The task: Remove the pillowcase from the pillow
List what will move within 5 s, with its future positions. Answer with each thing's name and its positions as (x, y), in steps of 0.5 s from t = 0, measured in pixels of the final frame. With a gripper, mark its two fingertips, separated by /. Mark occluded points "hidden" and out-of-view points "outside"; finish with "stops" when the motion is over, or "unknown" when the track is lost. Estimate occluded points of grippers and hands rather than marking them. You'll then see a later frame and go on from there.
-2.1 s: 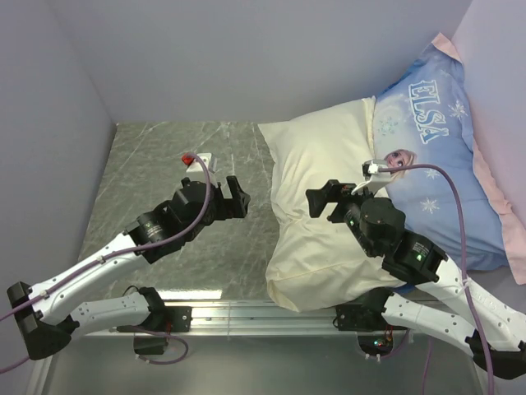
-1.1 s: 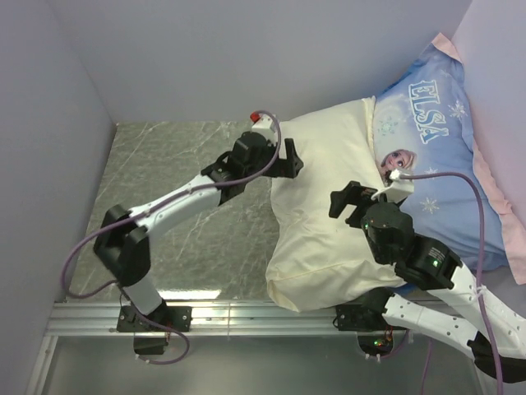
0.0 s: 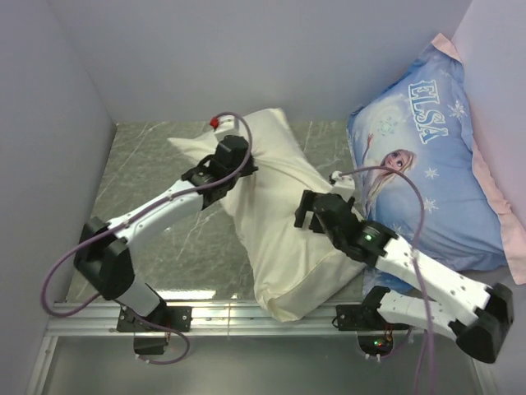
cream pillowcase: (278, 212) (243, 205) (230, 196) (229, 193) (230, 194) (229, 194) (227, 193) stops
robot's left gripper: (252, 158)/(252, 158) (207, 164)/(207, 164) (194, 154)/(194, 154) (196, 148)/(196, 148) (193, 145)/(209, 134) (234, 158)/(261, 160) (259, 209)/(285, 227) (256, 236)/(276, 254) (259, 232)/(259, 232) (258, 207)/(258, 207) (259, 214)/(259, 214)
robot's right gripper: (298, 212)/(325, 216) (266, 179)/(291, 182) (278, 200)/(302, 202) (296, 235)/(314, 238) (306, 245)/(309, 246) (302, 242)/(316, 246) (306, 229)/(320, 233) (307, 228)/(321, 233) (307, 231)/(320, 234) (284, 237)/(298, 239) (268, 236)/(285, 243)

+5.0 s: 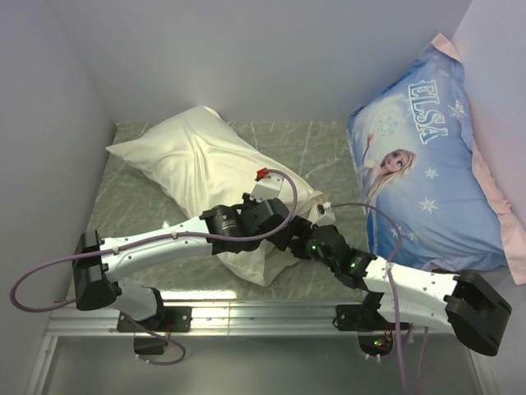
cream pillowcase: (227, 190) (227, 190) (227, 190) (245, 175) (259, 153) (268, 144) (268, 144) (268, 144) (268, 144) (270, 144) (272, 136)
robot's left gripper: (259, 213)/(259, 213) (258, 220)/(258, 220) (258, 222)/(258, 222) (241, 207)/(267, 213) (233, 203)/(263, 211) (224, 189)/(256, 197) (229, 168)/(254, 181) (245, 178)/(245, 178) (225, 194)/(225, 194) (221, 184)/(226, 185) (201, 173)/(226, 188)
robot's right gripper: (270, 236)/(286, 243) (266, 230)/(281, 239) (271, 226)/(271, 226) (295, 202)/(295, 202) (303, 142)/(303, 142) (308, 126)/(308, 126) (307, 126)/(307, 126) (307, 125)/(307, 125) (307, 123)/(307, 123) (309, 123)/(309, 123) (302, 111)/(302, 111)

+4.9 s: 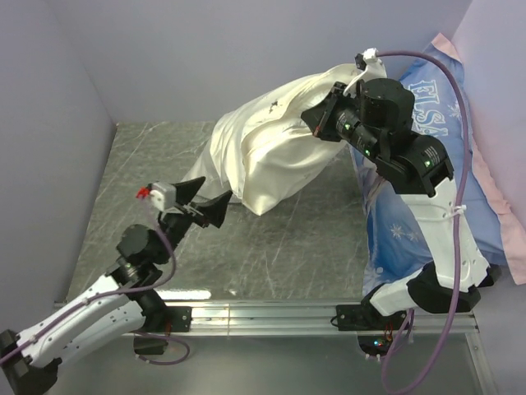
cream pillowcase: (274, 138) (266, 126) (263, 126) (262, 128) (259, 136) (263, 147) (259, 149) (257, 147) (255, 147) (255, 156) (255, 156)
white pillow: hidden hidden hidden hidden (260, 144) (260, 153) (256, 152) (253, 151) (253, 151) (255, 158) (255, 159)
robot's left gripper: (206, 178)/(231, 190) (222, 160)/(247, 179) (234, 176)/(269, 190) (246, 190)/(246, 190) (232, 197)/(232, 197) (212, 173)/(213, 173) (177, 166)/(207, 165) (185, 126)/(220, 152) (260, 152)/(279, 192) (253, 133)/(273, 170) (247, 141)/(267, 180)
robot's right gripper: (304, 114)/(304, 114) (285, 101)/(285, 101) (281, 102)/(281, 102) (281, 103)/(281, 103) (280, 109)/(280, 109) (288, 137)/(288, 137) (279, 134)/(279, 134) (273, 129)/(273, 129) (267, 130)/(267, 130) (267, 145)/(267, 145) (270, 145)/(270, 145)

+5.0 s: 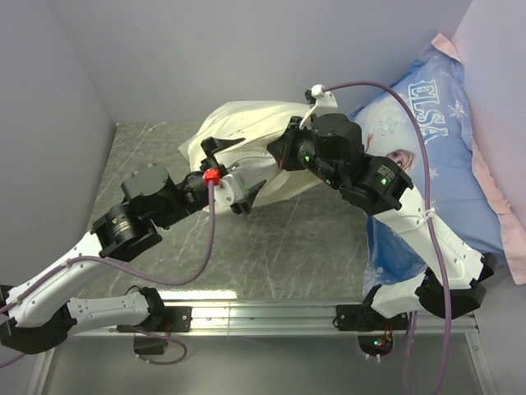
cream pillowcase: (255, 156) (255, 156) (255, 158) (255, 160) (258, 156) (257, 155) (253, 159) (253, 156) (245, 155) (247, 158) (269, 157)
white pillow: (255, 159) (255, 159) (255, 159) (255, 160) (260, 155) (262, 152) (261, 157) (264, 158) (264, 153) (270, 119) (280, 104)
robot's left gripper: (246, 140)/(266, 180) (269, 154)/(282, 191) (262, 142)/(279, 178) (268, 155)/(269, 156) (257, 150)/(259, 152) (251, 145)/(253, 147) (248, 151)/(249, 153) (232, 157)/(234, 159) (244, 150)/(246, 151) (253, 74)/(255, 75) (267, 60)/(270, 61)
robot's right gripper: (270, 145)/(270, 145) (270, 145)/(270, 145) (275, 150)/(275, 150) (277, 151)/(277, 151) (304, 143)/(326, 140) (311, 147)/(338, 146) (343, 134)/(343, 134) (334, 137)/(334, 137) (302, 158)/(303, 158) (311, 135)/(326, 141) (303, 149)/(321, 150)

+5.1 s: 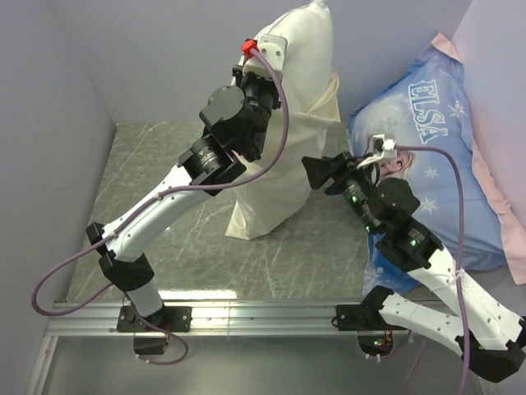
cream pillowcase: (275, 156) (276, 155) (277, 155) (275, 159) (267, 167) (252, 160) (231, 170) (212, 174) (187, 158) (196, 167) (197, 169)
white pillow: (283, 100) (282, 100) (283, 100) (280, 101) (271, 102) (249, 84) (246, 105) (251, 139) (250, 186) stops
robot's left gripper: (265, 60)/(268, 60) (270, 58)/(273, 58) (271, 58)/(274, 58) (267, 55)/(270, 56) (257, 55)/(259, 55) (224, 33)/(227, 33) (212, 48)/(215, 48) (268, 111)/(282, 114) (282, 128)/(310, 136) (191, 101)/(224, 92) (197, 121)/(222, 117)
robot's right gripper: (303, 157)/(321, 157) (259, 185)/(280, 180) (254, 174)/(254, 174) (245, 205)/(245, 205) (245, 224)/(245, 224) (258, 243)/(258, 243) (258, 222)/(269, 221) (302, 176)/(319, 179) (326, 166)/(345, 172) (299, 194)/(317, 199) (300, 208)/(318, 217)

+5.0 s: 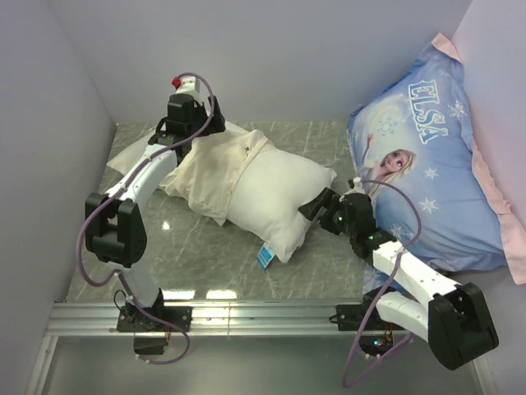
cream pillowcase: (197, 169) (197, 169) (216, 167) (227, 167) (227, 168) (228, 168) (227, 162) (229, 163) (237, 161) (242, 161) (242, 167)
white pillow: (249, 188) (249, 188) (274, 173) (289, 167) (289, 169) (289, 169) (294, 160) (308, 157) (332, 152) (355, 147) (365, 149)
robot's left gripper: (198, 124)/(223, 120) (202, 135)/(222, 130) (193, 134)/(216, 126) (166, 154)/(187, 143) (165, 169)/(182, 157) (171, 174)/(183, 164) (173, 167)/(173, 167) (136, 152)/(136, 152) (124, 154)/(124, 154) (120, 155)/(120, 155) (106, 159)/(106, 159)
robot's right gripper: (300, 209)/(317, 219) (298, 207)/(306, 214) (336, 163)/(336, 163) (353, 172)/(353, 172) (353, 171)/(353, 171) (352, 170)/(352, 170) (354, 164)/(354, 164) (381, 146)/(381, 146) (414, 130)/(414, 130) (443, 130)/(443, 130) (459, 123)/(459, 123)

